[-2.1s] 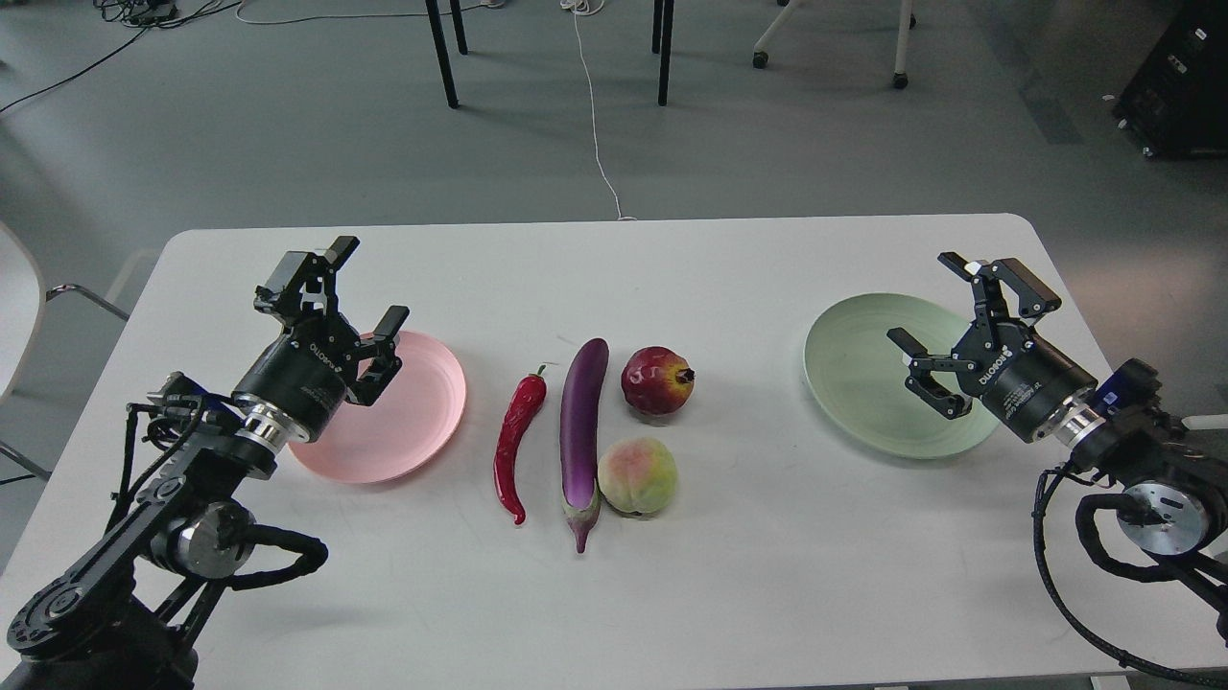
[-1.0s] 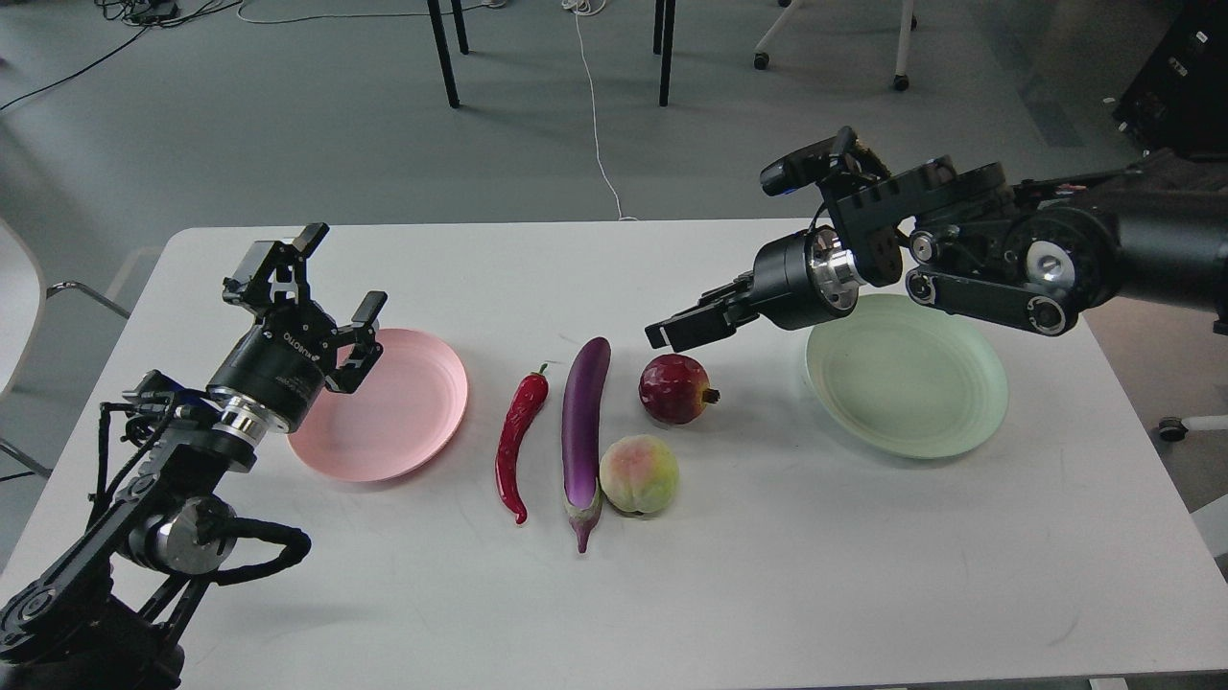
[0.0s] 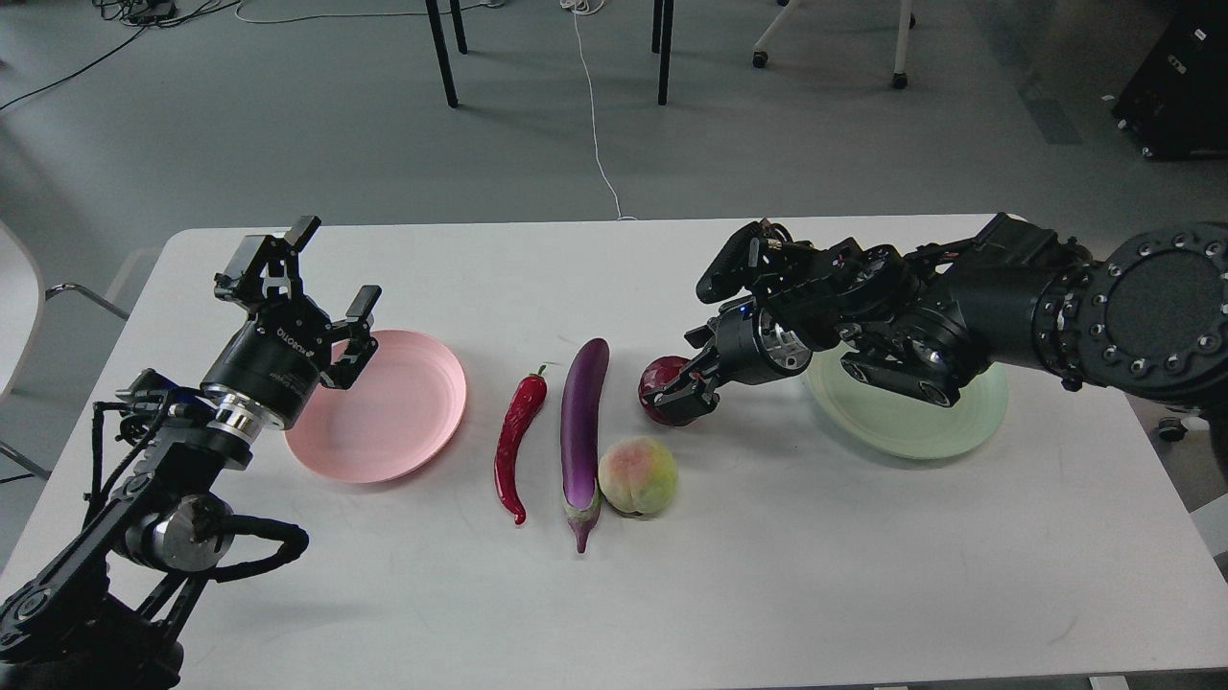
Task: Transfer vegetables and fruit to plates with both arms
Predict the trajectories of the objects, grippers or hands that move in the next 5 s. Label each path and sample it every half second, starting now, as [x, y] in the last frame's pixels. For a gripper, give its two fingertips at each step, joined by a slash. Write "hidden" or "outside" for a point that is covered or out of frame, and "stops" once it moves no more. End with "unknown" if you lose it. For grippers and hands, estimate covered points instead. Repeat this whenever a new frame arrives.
dark red pomegranate: [672, 389] [673, 379] [724, 333] [917, 311] [929, 337] [927, 339] hidden hidden hidden hidden hidden
robot's left gripper: [320, 222]/[380, 285] [319, 226]/[379, 289] [319, 226]/[379, 289] [324, 226]/[384, 289] [324, 226]/[384, 289] [324, 226]/[384, 289] [321, 232]/[381, 295] [307, 238]/[369, 300] stops
robot's right gripper: [653, 401]/[691, 348] [659, 404]/[681, 374] [705, 321]/[725, 295] [912, 330]/[936, 302] [914, 353]/[958, 301] [822, 316]/[865, 263] [614, 459]/[644, 394] [617, 476]/[645, 411] [626, 485]/[654, 420] [630, 496]/[656, 432] [626, 495]/[645, 449]

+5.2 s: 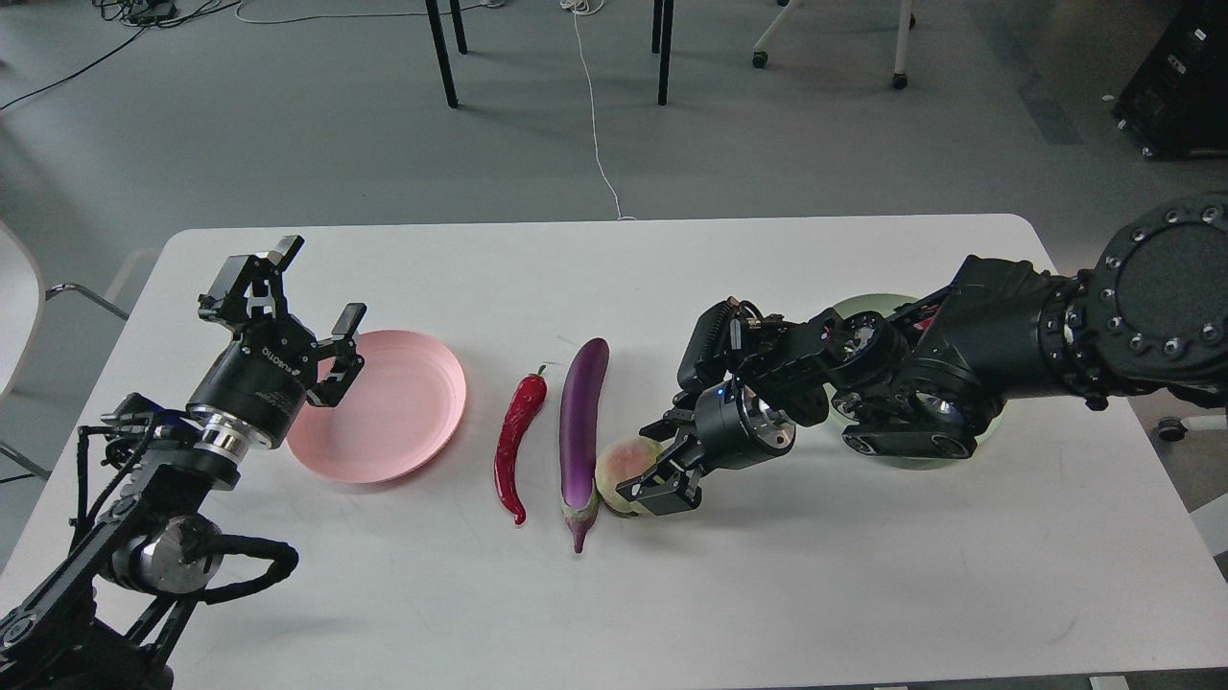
green-pink peach: [633, 475] [739, 412] [842, 379] [903, 391] [917, 404] stops
red chili pepper: [514, 441] [514, 441] [514, 441] [514, 441] [514, 441] [514, 441] [514, 441] [514, 441] [514, 441] [514, 441] [473, 428]
robot's left gripper: [303, 241]/[365, 303] [303, 243]/[366, 304] [307, 238]/[370, 300] [308, 239]/[371, 302] [239, 209]/[299, 275] [315, 163]/[349, 229] [592, 367]/[541, 325] [540, 414]/[492, 370] [538, 426]/[498, 390] [530, 432]/[505, 409] [527, 426]/[515, 415]
robot's right gripper: [627, 487]/[641, 454] [709, 419]/[719, 383] [856, 391]/[871, 357] [897, 413]/[927, 353] [832, 341]/[877, 294] [910, 130]/[895, 201] [1104, 132]/[1028, 209] [1102, 146]/[1027, 221] [1108, 140]/[1032, 216] stops

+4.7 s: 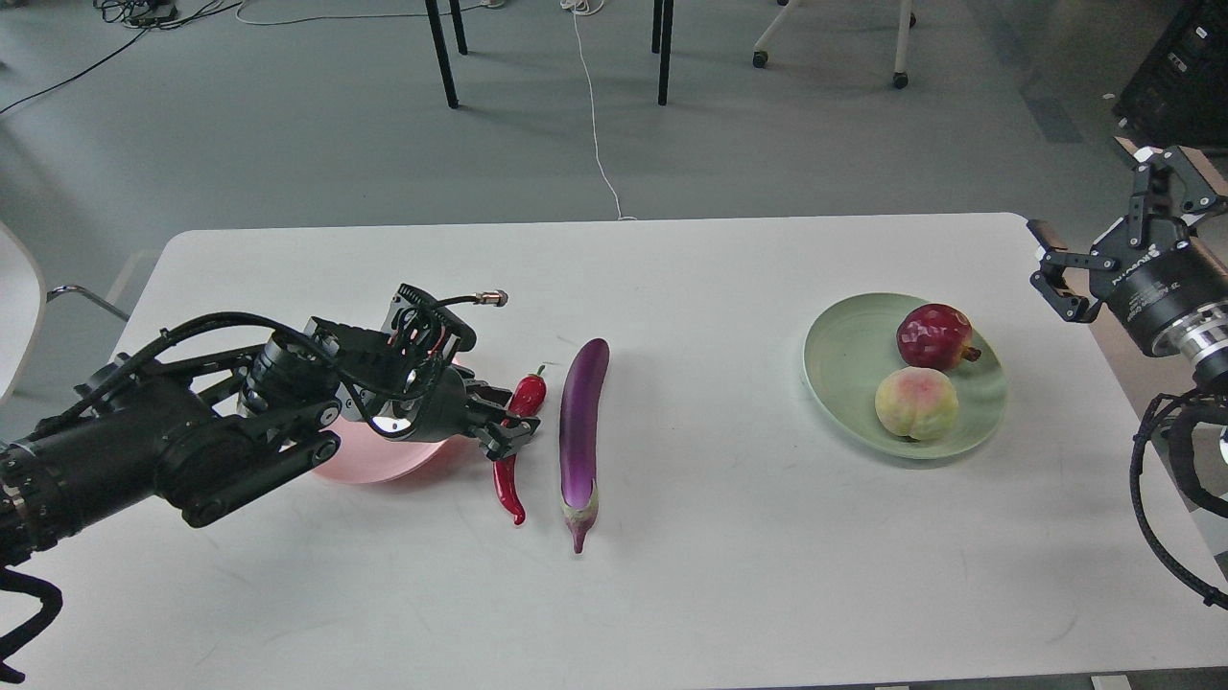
red chili pepper: [514, 441] [455, 422] [395, 403] [344, 393] [337, 400] stops
long purple eggplant: [579, 441] [579, 441] [579, 441] [579, 441] [579, 441] [579, 441] [579, 441] [574, 437] [539, 416] [409, 388] [374, 393]
robot's left gripper: [529, 431]/[510, 414] [528, 417]/[515, 406] [461, 320]/[445, 314] [367, 380]/[330, 370] [454, 353]/[392, 330] [616, 391]/[555, 362] [614, 413]/[554, 386] [607, 421]/[568, 404] [568, 385]/[559, 381] [420, 329]/[405, 324] [423, 364]/[365, 345]
robot's right gripper: [1112, 141]/[1035, 216] [1111, 145]/[1035, 221] [1102, 149]/[1028, 224] [1094, 153]/[1021, 228] [1093, 156]/[1021, 230] [1094, 165]/[1022, 239] [1095, 181]/[1025, 253] [1098, 178]/[1027, 251] [1096, 181]/[1025, 253] [1087, 182]/[1017, 254] [1084, 185]/[1015, 257]

